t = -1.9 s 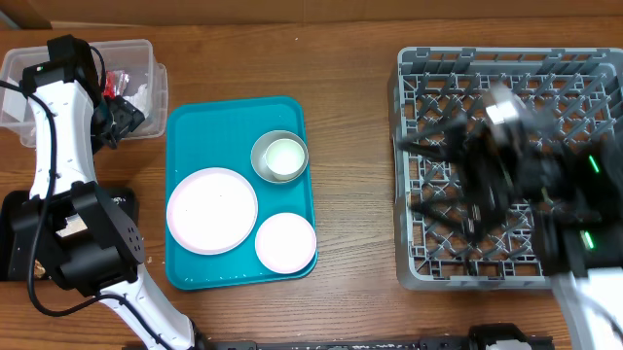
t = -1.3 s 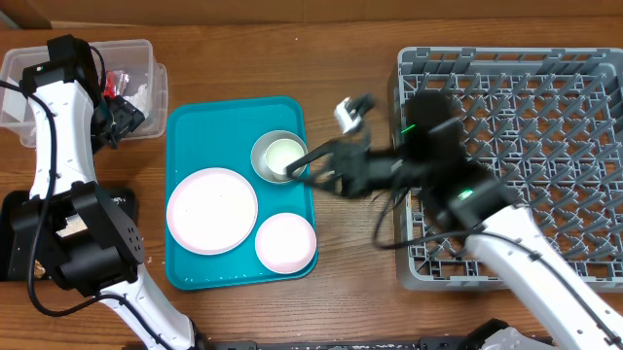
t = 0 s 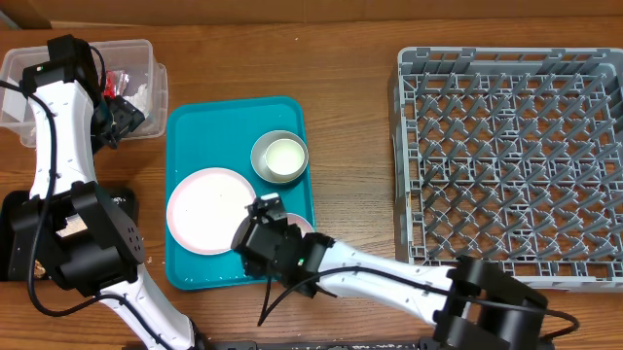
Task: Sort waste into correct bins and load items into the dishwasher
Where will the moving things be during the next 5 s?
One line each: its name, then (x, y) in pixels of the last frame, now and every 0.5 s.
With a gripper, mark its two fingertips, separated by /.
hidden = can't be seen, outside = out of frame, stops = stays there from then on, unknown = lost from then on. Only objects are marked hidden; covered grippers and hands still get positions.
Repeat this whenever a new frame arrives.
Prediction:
small pink bowl: (285, 243) (286, 243) (285, 232) (364, 173) (507, 108) (536, 127) (535, 142) (550, 161) (562, 148) (553, 139) (550, 138)
robot's right gripper: (246, 250)/(277, 240) (249, 263)/(266, 256) (252, 253)/(252, 253) (307, 164)/(308, 164) (538, 84)/(538, 84) (544, 105)/(544, 105) (552, 113)/(552, 113) (573, 134)/(573, 135) outside (603, 67)/outside (503, 97)/(539, 115)

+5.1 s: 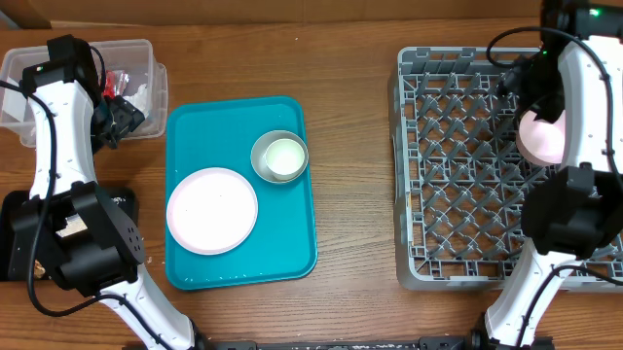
small pink bowl: (550, 138) (549, 141) (543, 144) (527, 145) (511, 146) (517, 167) (526, 187) stops
robot's right gripper: (507, 106)/(535, 119) (513, 126)/(527, 132) (525, 100)/(525, 100) (492, 115)/(492, 115) (516, 122)/(516, 123) (569, 146)/(574, 158) (579, 103)/(590, 115) (288, 103)/(329, 101) (251, 158)/(275, 153) (268, 160)/(268, 160) (354, 71)/(354, 71)

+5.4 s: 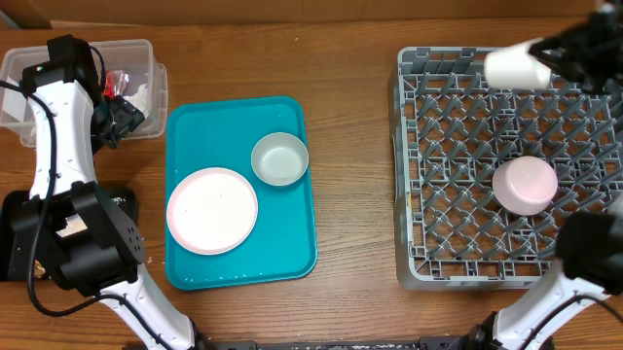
white cup: (517, 66) (522, 93) (520, 101) (520, 106) (524, 117) (536, 140) stops
grey bowl: (279, 159) (279, 159) (279, 159) (279, 159) (279, 159) (279, 159) (279, 159) (279, 159) (280, 160) (282, 162) (387, 97)
robot's right gripper: (532, 53)/(532, 53) (534, 85)/(534, 85) (547, 93)/(547, 93) (525, 94)/(525, 94) (549, 110)/(549, 110) (610, 118)/(611, 125) (540, 62)/(546, 68) (268, 123)/(296, 115) (247, 174)/(264, 168) (258, 173)/(258, 173) (359, 65)/(360, 65)

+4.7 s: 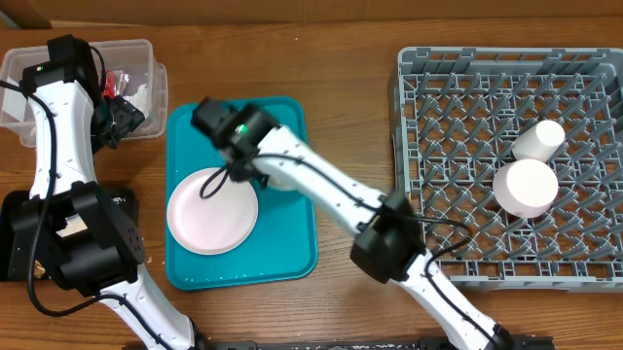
grey bowl: (282, 163) (479, 46) (478, 92) (473, 99) (476, 105) (488, 117) (489, 134) stops
robot's right gripper: (262, 166)/(262, 166) (472, 27)/(472, 27) (485, 73)/(485, 73) (481, 86)/(481, 86) (486, 86)/(486, 86) (530, 103)/(531, 108) (600, 62)/(607, 76) (529, 92)/(529, 92) (503, 128)/(503, 128) (502, 119)/(502, 119) (503, 122)/(504, 122)

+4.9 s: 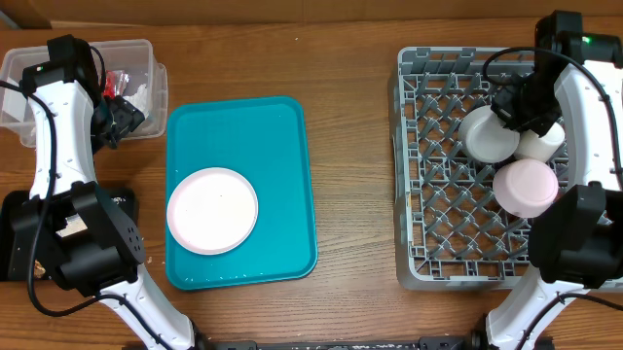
pink plate: (212, 211) (212, 211) (212, 211) (212, 211) (212, 211) (212, 211) (213, 212) (249, 173) (336, 104) (422, 82) (484, 69)
robot's right gripper: (503, 125)/(504, 126) (497, 117)/(497, 117) (450, 71)/(468, 80) (265, 138)/(299, 139) (246, 199)/(276, 197) (243, 208)/(263, 207) (256, 212)/(265, 212) (271, 187)/(272, 187) (427, 81)/(427, 81) (525, 72)/(525, 72) (531, 89)/(531, 89)

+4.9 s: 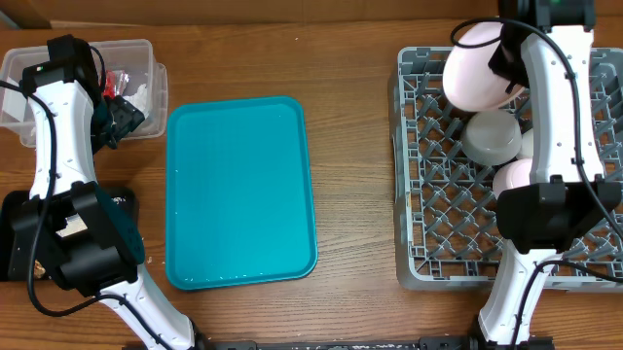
pink plate: (486, 66) (479, 73) (472, 74) (466, 90) (454, 96) (456, 87) stops
robot's right gripper: (532, 84)/(532, 84) (513, 86)/(513, 86) (519, 83)/(519, 84) (502, 92)/(512, 94) (458, 77)/(514, 93) (531, 128)/(599, 157) (498, 205)/(561, 230) (494, 199)/(558, 222) (475, 192)/(521, 203) (455, 187)/(501, 184) (447, 196)/(498, 193)

